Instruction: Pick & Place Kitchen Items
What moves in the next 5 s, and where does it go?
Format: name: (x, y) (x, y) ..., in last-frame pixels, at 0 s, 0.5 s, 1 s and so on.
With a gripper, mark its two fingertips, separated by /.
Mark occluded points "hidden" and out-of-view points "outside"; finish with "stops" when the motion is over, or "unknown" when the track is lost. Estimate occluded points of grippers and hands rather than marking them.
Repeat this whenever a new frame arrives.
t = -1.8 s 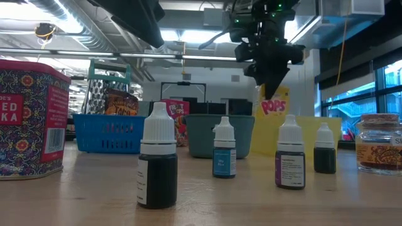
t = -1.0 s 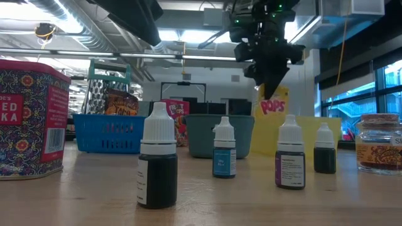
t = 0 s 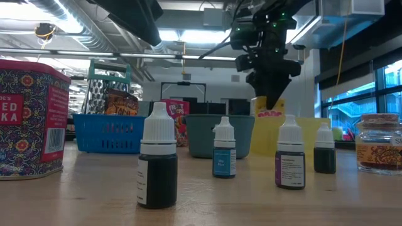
robot's left gripper: (157, 42)/(146, 31) (157, 42)/(146, 31) (119, 60)/(106, 47) (154, 27)/(147, 13) (176, 24)/(175, 16) (180, 30)/(185, 16) (187, 28)/(195, 5) (150, 13)/outside (108, 5)/outside (75, 23)/outside (62, 51)/(26, 25)
robot's right gripper: (268, 109)/(259, 109) (275, 96)/(264, 97) (290, 41)/(278, 53) (323, 10)/(294, 32) (324, 14)/(299, 24) (340, 3)/(307, 14) (361, 17)/(316, 23) (356, 12)/(316, 14) (347, 10)/(313, 13) (337, 4)/(307, 10) (338, 3)/(306, 11)

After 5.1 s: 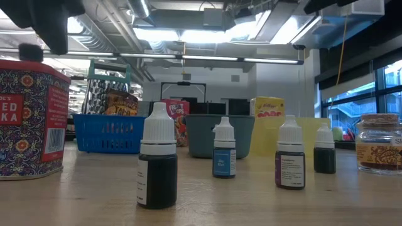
red patterned paprika tin: (26, 119) (26, 119) (26, 119) (26, 119) (26, 119) (26, 119) (26, 119) (26, 119) (27, 119) (28, 120) (31, 111)
robot's left gripper: (60, 54)/(24, 27) (70, 42)/(31, 5) (65, 42)/(22, 1) (68, 43)/outside (68, 46)/outside (67, 50)/outside (70, 52)/(28, 3) (68, 74)/(24, 40) (59, 90)/(11, 66) (40, 134)/outside (34, 138)/outside
robot's right gripper: (339, 3)/(307, 12) (344, 2)/(308, 12) (346, 2)/(309, 12) outside/(309, 11) outside/(309, 10) outside/(307, 6) outside/(307, 4) outside/(306, 1) stops

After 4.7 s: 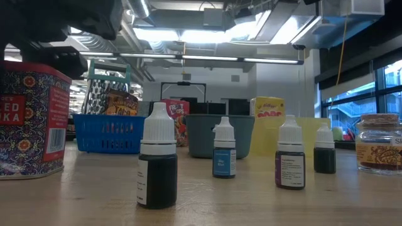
red patterned paprika tin: (28, 120) (32, 105) (36, 90) (69, 80) (120, 74) (125, 85) (118, 99) (116, 114) (117, 123) stops
robot's left gripper: (45, 136)/outside (31, 138)/outside (34, 132)/outside (86, 68)/(69, 63) (128, 78)/(119, 77) (131, 92)/(122, 92) (121, 105)/(113, 105) (120, 124)/(113, 124) (120, 127)/(114, 128) (118, 127)/(111, 128) (117, 127)/(110, 128)
robot's right gripper: outside/(307, 2) outside/(306, 1) outside/(308, 8) outside/(307, 6) outside/(307, 6) outside/(307, 7) (344, 2)/(303, 8) (338, 5)/(297, 13) (335, 5)/(294, 12) outside/(288, 7) (325, 3)/(285, 14)

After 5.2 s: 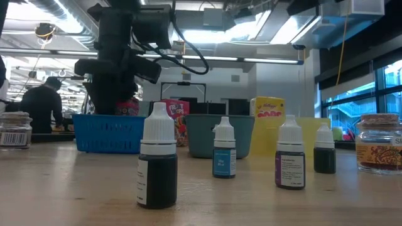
robot's left gripper: (117, 127)/(109, 128) (126, 119)/(117, 120) (127, 97)/(119, 95) (136, 79)/(127, 73) (148, 71)/(139, 66) (162, 65)/(155, 57) (165, 65)/(158, 59) (166, 65)/(161, 59) (172, 79)/(164, 73) (160, 75)/(140, 66) (160, 88)/(143, 86)
robot's right gripper: outside/(289, 13) outside/(288, 12) outside/(288, 11) outside/(283, 9) (329, 5)/(285, 18) (329, 20)/(284, 28) (330, 23)/(285, 29) (340, 20)/(289, 29) (342, 23)/(291, 32) stops

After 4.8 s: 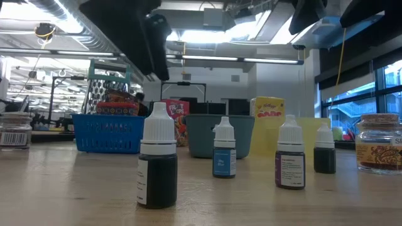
robot's left gripper: (165, 81)/(149, 76) (160, 89)/(145, 87) (160, 87)/(150, 86) (161, 106)/(150, 107) (161, 124)/(150, 126) (162, 137)/(150, 138) stops
robot's right gripper: (343, 24)/(292, 33) (343, 25)/(291, 33) (343, 25)/(291, 32) (343, 41)/(292, 45) (340, 36)/(288, 40) (338, 34)/(286, 37) (333, 37)/(284, 39) stops

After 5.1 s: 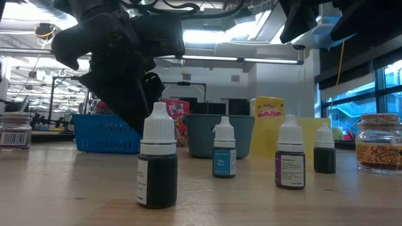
robot's right gripper: (332, 38)/(282, 41) (339, 35)/(285, 41) (339, 36)/(285, 41) (334, 38)/(283, 42) (334, 38)/(282, 42) (334, 38)/(283, 42) (333, 49)/(282, 50) stops

